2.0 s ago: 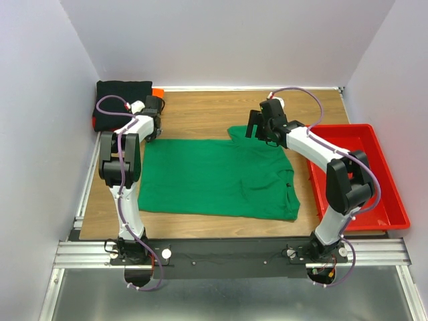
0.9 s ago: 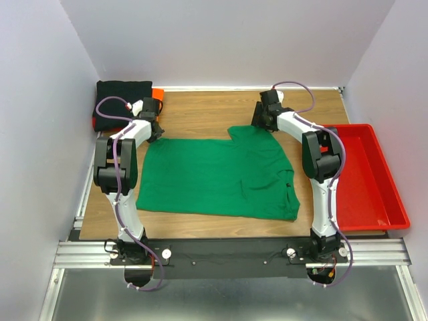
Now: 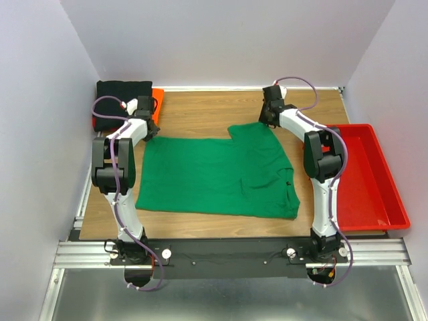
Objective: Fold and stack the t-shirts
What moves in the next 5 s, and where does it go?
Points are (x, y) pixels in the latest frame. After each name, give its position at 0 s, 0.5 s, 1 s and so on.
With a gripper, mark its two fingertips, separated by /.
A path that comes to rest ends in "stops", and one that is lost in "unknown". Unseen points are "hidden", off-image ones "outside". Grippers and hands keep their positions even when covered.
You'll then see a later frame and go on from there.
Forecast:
robot's left gripper: (149, 136)/(149, 136) (147, 131)/(147, 131) (147, 136)/(147, 136) (146, 141)/(146, 141) (143, 145)/(143, 145) (144, 152)/(144, 152) (145, 157)/(145, 157) (146, 164)/(146, 164) (144, 162)/(148, 159) (148, 152)/(152, 149) (155, 155)/(159, 153)
robot's right gripper: (264, 120)/(264, 120) (271, 110)/(271, 110) (279, 125)/(279, 125) (279, 144)/(279, 144) (280, 151)/(280, 151) (282, 161)/(282, 161) (282, 167)/(282, 167) (284, 172)/(284, 172) (279, 170)/(289, 174) (263, 156)/(272, 159) (248, 161)/(257, 161)

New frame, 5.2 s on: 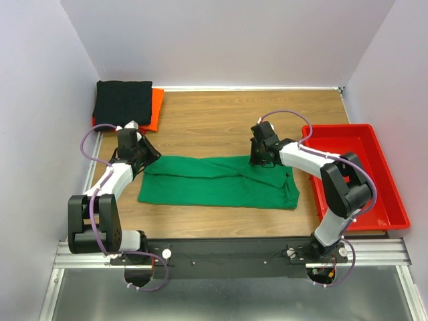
robot's left gripper: (157, 156)/(160, 154) (157, 156)/(161, 154) (159, 158)/(163, 156) (162, 159)/(165, 157) stops
robot's right gripper: (250, 162)/(252, 162) (252, 169)/(252, 169) (249, 182)/(250, 182) (251, 167)/(259, 167) (257, 179)/(260, 179) (249, 191)/(252, 191) (240, 186)/(244, 186) (241, 186)/(249, 185) (244, 190)/(248, 189) (243, 187)/(243, 187) (239, 188)/(240, 188)

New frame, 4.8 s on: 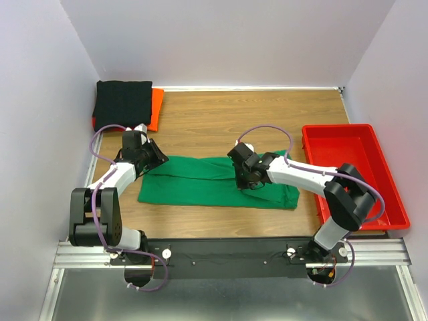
green t-shirt: (219, 181) (219, 181) (219, 181) (220, 175) (225, 160) (231, 159) (233, 160) (235, 159) stops
robot's left gripper: (165, 160)/(168, 158) (167, 160)/(170, 158) (165, 171)/(167, 170) (166, 172)/(166, 172) (190, 175)/(190, 175) (210, 200)/(212, 200) (214, 179)/(214, 179) (218, 195)/(218, 195) (226, 198)/(229, 198) (208, 155)/(211, 155) (213, 136)/(219, 135)
robot's right gripper: (240, 187)/(240, 187) (235, 179)/(248, 179) (256, 172)/(269, 174) (263, 170)/(275, 174) (245, 126)/(256, 129) (235, 115)/(249, 115) (238, 116)/(253, 116) (228, 131)/(243, 129) (225, 125)/(240, 123) (231, 116)/(248, 115) (220, 156)/(235, 154)

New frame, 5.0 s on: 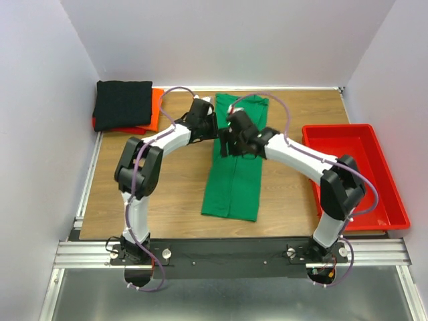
robot's left gripper: (213, 135)/(219, 135) (215, 131)/(219, 131) (217, 132)/(217, 132) (218, 131)/(218, 131) (216, 130)/(216, 130) (215, 130)/(215, 130) (204, 132)/(208, 131) (197, 179)/(201, 178) (200, 192)/(204, 192) (201, 204)/(206, 203) (202, 207)/(208, 207)
robot's right gripper: (222, 152)/(237, 150) (206, 187)/(218, 182) (202, 205)/(208, 201) (205, 209)/(205, 209) (209, 212)/(209, 212) (208, 215)/(209, 214) (219, 199)/(230, 196) (255, 205)/(265, 206) (249, 210)/(258, 212) (255, 216)/(255, 216) (256, 217)/(256, 217)

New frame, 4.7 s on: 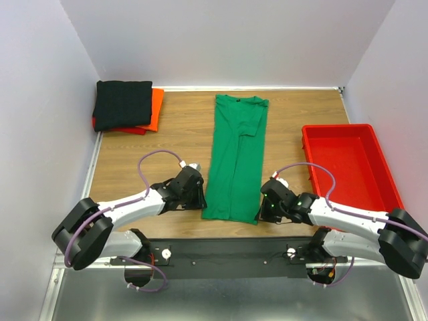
green t-shirt: (237, 159) (238, 160) (238, 162) (238, 156) (239, 146) (239, 138) (239, 132) (239, 132) (239, 132) (239, 134) (237, 148)
robot's left gripper: (201, 205)/(206, 205) (204, 212)/(211, 212) (208, 219)/(208, 219) (220, 207)/(220, 207) (223, 160)/(223, 160) (221, 143)/(221, 143) (219, 131)/(221, 130) (217, 124)/(219, 124) (228, 129)/(228, 129) (224, 131)/(224, 131) (218, 147)/(218, 147)
robot's right gripper: (256, 217)/(256, 217) (257, 218)/(257, 218) (259, 218)/(259, 218) (259, 209)/(259, 209) (257, 165)/(257, 165) (264, 145)/(264, 145) (262, 135)/(263, 136) (254, 129)/(264, 132) (250, 135)/(255, 136) (252, 134)/(257, 135) (252, 146)/(256, 147)

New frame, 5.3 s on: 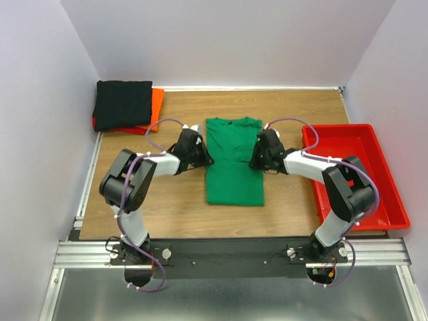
green t-shirt: (235, 162) (232, 173) (232, 173) (232, 173) (232, 173) (232, 173) (232, 173) (233, 173) (234, 173) stops
robot's left gripper: (213, 161)/(213, 161) (212, 162)/(212, 162) (212, 129)/(212, 129) (208, 131)/(209, 131) (225, 125)/(229, 125) (256, 158)/(258, 158) (258, 166)/(258, 166) (258, 167)/(259, 167) (259, 167)/(259, 167) stops
robot's right gripper: (250, 165)/(254, 166) (249, 170)/(255, 171) (252, 135)/(255, 135) (257, 136)/(260, 137) (262, 124)/(268, 125) (265, 133)/(269, 134) (264, 133)/(267, 134) (264, 132)/(268, 133) (262, 132)/(265, 133) (263, 134)/(263, 134) (265, 128)/(265, 128)

